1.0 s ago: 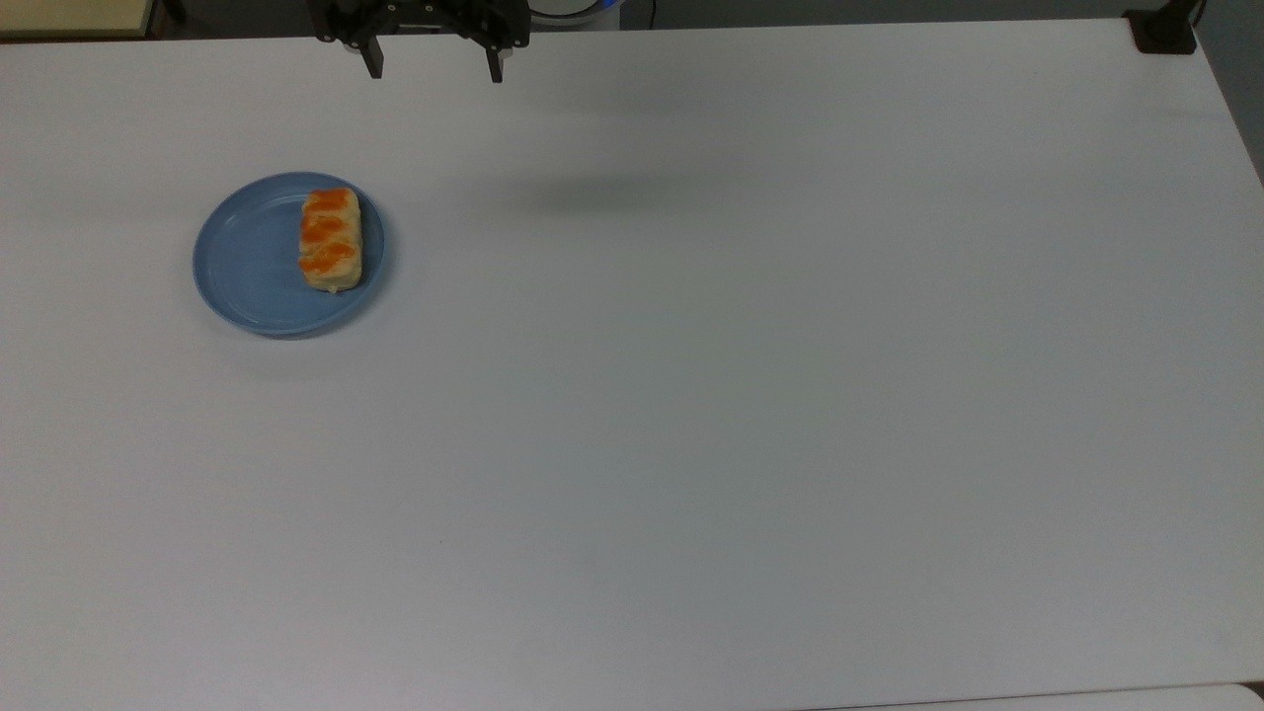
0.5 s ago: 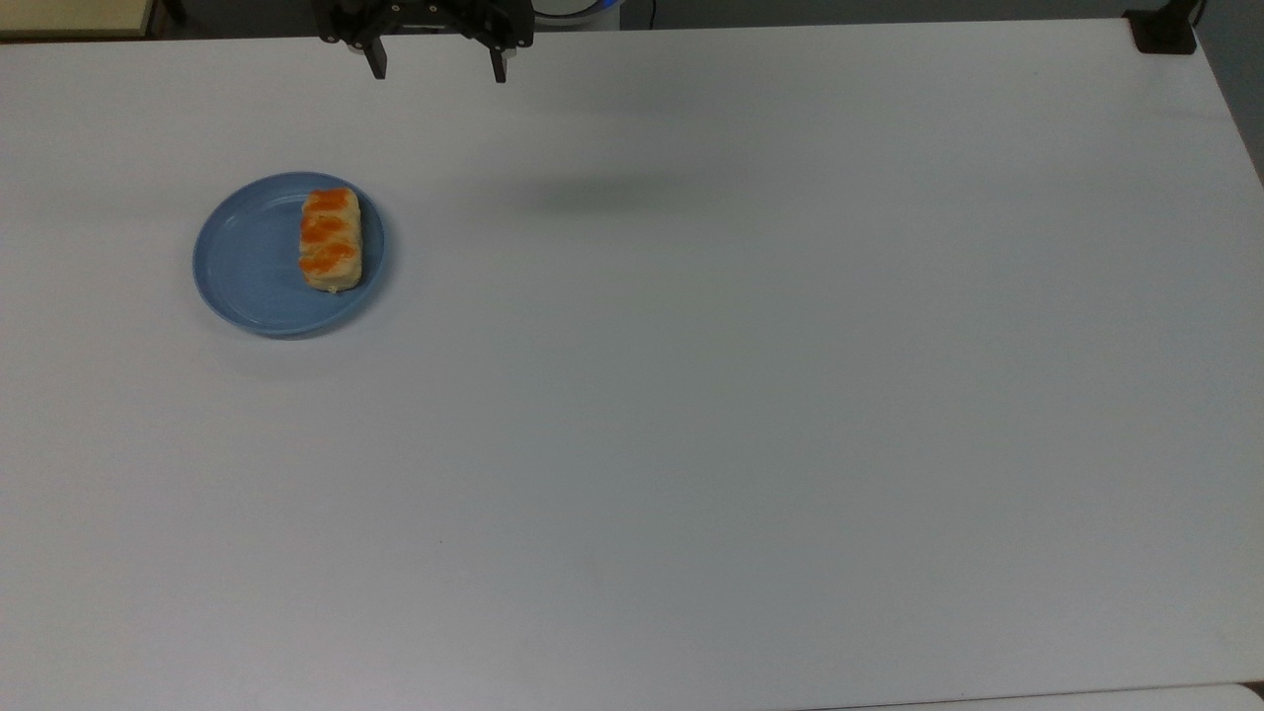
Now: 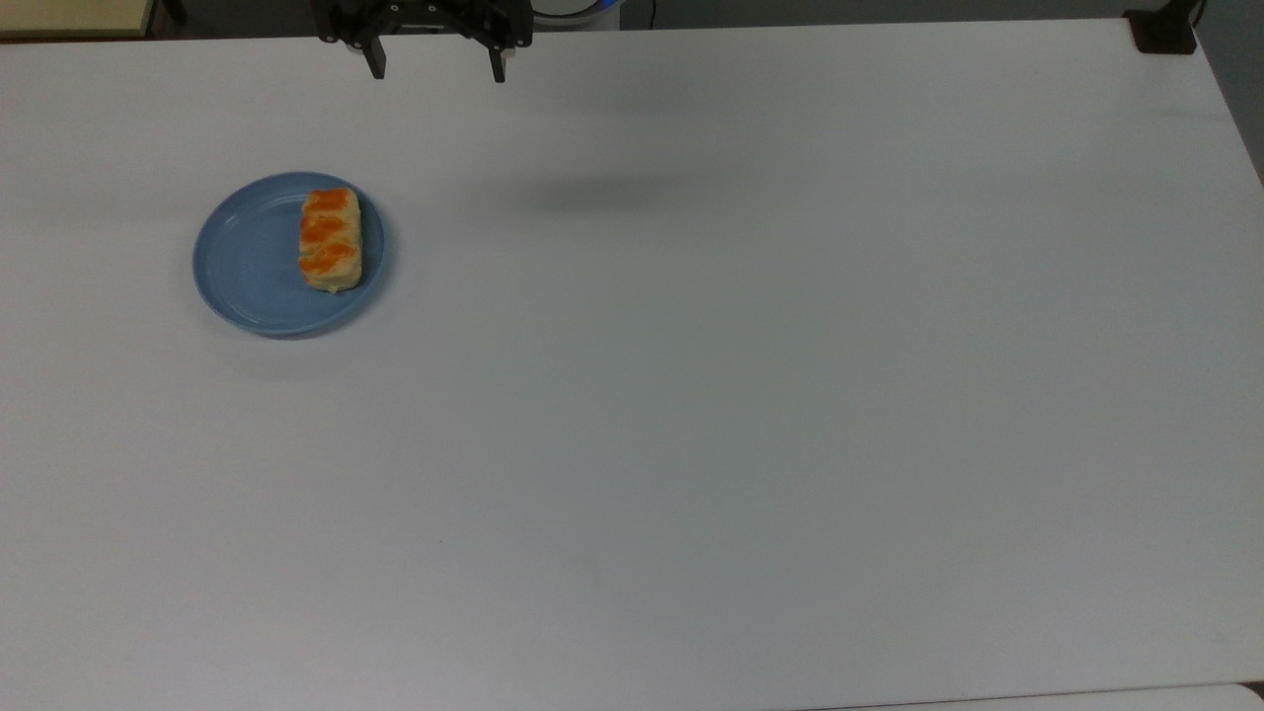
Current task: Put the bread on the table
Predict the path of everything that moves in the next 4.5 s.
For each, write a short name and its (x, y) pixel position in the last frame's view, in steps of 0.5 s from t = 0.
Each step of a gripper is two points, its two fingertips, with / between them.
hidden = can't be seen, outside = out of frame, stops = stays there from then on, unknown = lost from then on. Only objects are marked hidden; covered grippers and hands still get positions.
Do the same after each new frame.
toasted bread: (330, 239) (330, 239) (330, 239) (330, 239) (325, 243) (312, 235) (380, 281) (486, 386) (497, 420) (496, 421)
gripper: (386, 72)/(494, 75) (309, 105)/(411, 107) (255, 177)/(347, 184) (265, 224)/(344, 229) (299, 237)/(339, 239) (309, 231)/(320, 232) (346, 249)/(356, 249) (464, 378)/(480, 379) (451, 389)/(542, 390) (412, 221)/(520, 227)

